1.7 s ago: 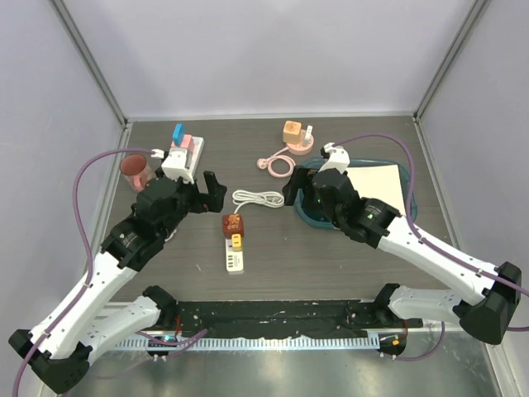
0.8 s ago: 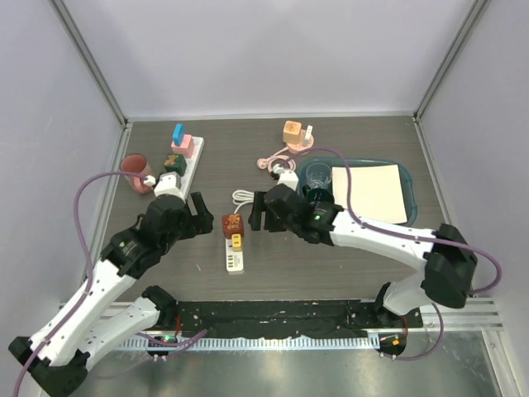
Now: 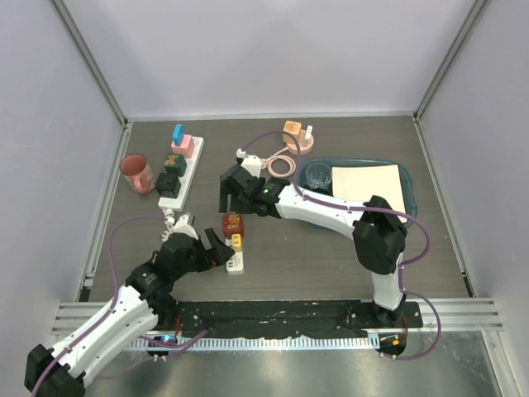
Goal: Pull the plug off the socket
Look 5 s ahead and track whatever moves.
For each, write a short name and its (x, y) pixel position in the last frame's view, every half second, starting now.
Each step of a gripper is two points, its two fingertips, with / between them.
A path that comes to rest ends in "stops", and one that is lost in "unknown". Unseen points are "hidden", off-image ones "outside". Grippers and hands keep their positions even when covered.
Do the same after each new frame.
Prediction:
robot's left gripper: (212, 257)/(232, 250) (217, 261)/(233, 255) (218, 262)/(230, 256) (218, 260)/(229, 252) (219, 259)/(228, 252) (223, 255)/(230, 250) (227, 253)/(233, 248) (228, 251)/(234, 247) (218, 255)/(236, 247) (221, 261)/(242, 257) (226, 257)/(241, 255)
robot's right gripper: (223, 206)/(248, 206) (219, 209)/(244, 208) (221, 217)/(245, 214) (221, 221)/(245, 218) (225, 221)/(244, 219) (226, 220)/(244, 217) (229, 217)/(248, 216) (232, 216)/(251, 216) stops

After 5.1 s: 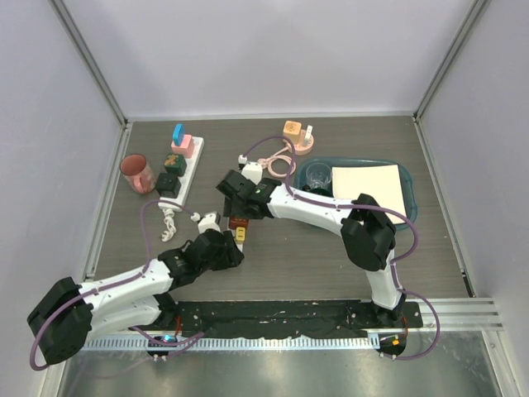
red cube plug: (240, 219) (241, 215) (243, 215) (245, 215) (245, 216) (245, 217) (247, 217) (249, 217) (247, 206) (260, 203) (275, 223)
robot's left gripper: (226, 257)/(241, 254) (228, 255)/(243, 252) (230, 254)/(245, 250) (232, 254)/(246, 251) (232, 255)/(246, 251) (231, 256)/(245, 252) (232, 256)/(244, 252) (233, 256)/(244, 252) (232, 256)/(243, 252) (223, 258)/(240, 252) (198, 246)/(224, 236)
robot's right gripper: (230, 212)/(249, 213) (231, 209)/(249, 210) (233, 208)/(251, 209) (236, 210)/(254, 211) (236, 209)/(254, 211) (235, 211)/(254, 212) (237, 210)/(256, 211) (240, 211)/(258, 211) (236, 197)/(254, 198) (249, 192)/(267, 193) (265, 222)/(283, 217)

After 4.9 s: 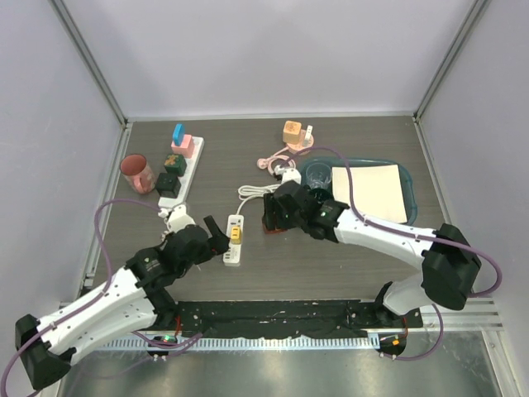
red cube plug: (275, 222) (275, 230) (274, 238) (276, 244) stops
small yellow plug: (236, 235) (236, 235) (236, 235) hidden (236, 235) (236, 235) (233, 230) (227, 227) (222, 228) (219, 230) (216, 231)
small white power strip: (234, 241) (234, 241) (234, 241) (234, 241) (234, 241) (234, 240) (232, 235) (227, 232) (223, 232) (220, 233) (218, 237)
robot's left gripper: (201, 248)/(227, 238) (186, 242)/(214, 233) (190, 243)/(218, 235) (210, 234)/(238, 231) (221, 232)/(246, 232) (231, 233)/(239, 234) (228, 228)/(236, 228) (219, 223)/(227, 222) (216, 225)/(223, 223) (211, 227)/(218, 224) (208, 229)/(215, 227)
robot's right gripper: (266, 219)/(283, 215) (259, 224)/(275, 217) (259, 228)/(280, 219) (268, 221)/(288, 215) (280, 233)/(297, 229) (283, 231)/(298, 228) (262, 237)/(280, 233) (227, 240)/(244, 237) (222, 243)/(235, 242) (222, 243)/(228, 243) (221, 245)/(227, 245)

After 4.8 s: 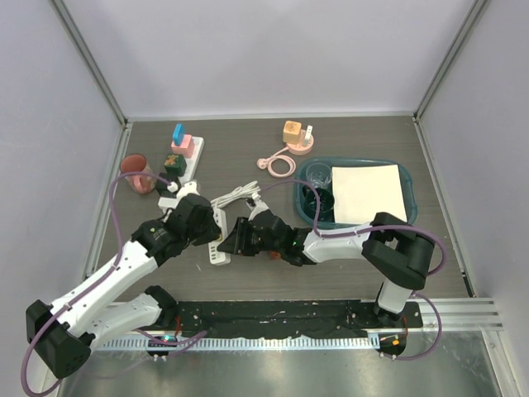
small yellow plug: (217, 232) (212, 227) (205, 223) (196, 223) (208, 229) (237, 242) (248, 248) stops
small white power strip: (218, 237) (218, 239) (218, 232) (217, 214) (213, 230) stops
robot's left gripper: (210, 231)/(217, 229) (207, 227)/(215, 224) (194, 219)/(202, 216) (188, 223)/(195, 220) (201, 227)/(208, 225) (237, 242)/(245, 241) (241, 245)/(262, 243) (209, 187)/(239, 181) (152, 176)/(180, 164) (149, 178)/(177, 171) (153, 180)/(180, 173)
robot's right gripper: (221, 246)/(228, 247) (225, 249)/(232, 250) (219, 243)/(225, 244) (218, 220)/(225, 222) (228, 194)/(248, 196) (278, 198)/(299, 201) (283, 198)/(304, 201) (284, 200)/(306, 203) (282, 203)/(303, 205) stops

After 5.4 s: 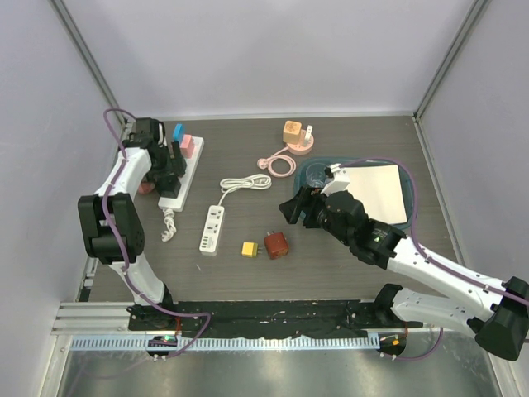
long white power strip: (182, 173) (184, 173) (184, 173) (184, 173) (184, 177) (183, 182) (185, 183) (188, 182) stops
black cube plug: (168, 185) (175, 186) (175, 186) (177, 187) (176, 189) (176, 194) (178, 197) (181, 197) stops
pink cube plug: (183, 146) (180, 146) (180, 146) (178, 146) (176, 149) (175, 155) (176, 156) (177, 155) stops
small blue plug: (179, 134) (175, 134) (175, 134) (173, 135) (170, 137) (166, 142) stops
robot's left gripper: (156, 181)/(182, 175) (164, 187)/(186, 180) (163, 189)/(185, 183) (169, 188)/(186, 182) (169, 188)/(185, 182) (166, 196)/(182, 189) (169, 196)/(185, 189) (173, 197)/(188, 190) stops
robot's right gripper: (281, 206)/(302, 206) (278, 206)/(298, 207) (278, 205)/(298, 206) (256, 188)/(277, 190) (221, 170)/(239, 173) (195, 181)/(210, 186) (190, 188)/(203, 195) (192, 189)/(197, 193) (193, 189)/(198, 193) stops

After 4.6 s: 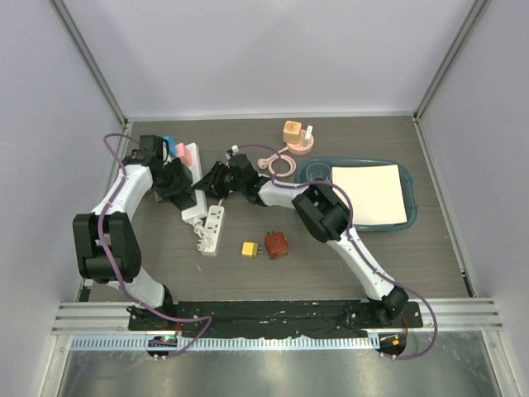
long white power strip: (189, 182) (190, 181) (190, 180) (193, 177) (196, 174) (197, 174) (197, 175) (198, 176) (198, 178) (198, 180) (197, 183)
black cube plug: (183, 197) (182, 195) (182, 193) (179, 204) (176, 218) (179, 234) (179, 234) (179, 229) (179, 223) stops
pink cube plug: (180, 155) (180, 154) (179, 153) (182, 150) (185, 147) (187, 147) (188, 148) (190, 149) (191, 151) (190, 153) (188, 156)
small blue plug: (169, 146) (169, 145) (168, 144) (171, 141) (174, 138) (176, 138) (177, 139) (179, 140) (180, 141) (178, 143) (176, 145)
robot's left gripper: (175, 199)/(191, 192) (175, 198)/(192, 190) (173, 195)/(189, 186) (161, 184)/(179, 175) (165, 216)/(182, 206) (170, 238)/(185, 226) (167, 243)/(186, 227) (163, 225)/(183, 210) (164, 178)/(187, 163) (172, 178)/(194, 166) (175, 181)/(195, 170)
robot's right gripper: (195, 188)/(200, 192) (196, 187)/(200, 191) (196, 183)/(200, 188) (196, 185)/(201, 188) (200, 179)/(205, 183) (201, 180)/(206, 184) (202, 180)/(207, 184) (202, 182)/(207, 186) (202, 185)/(206, 189) (201, 186)/(205, 190) (199, 191)/(203, 195)

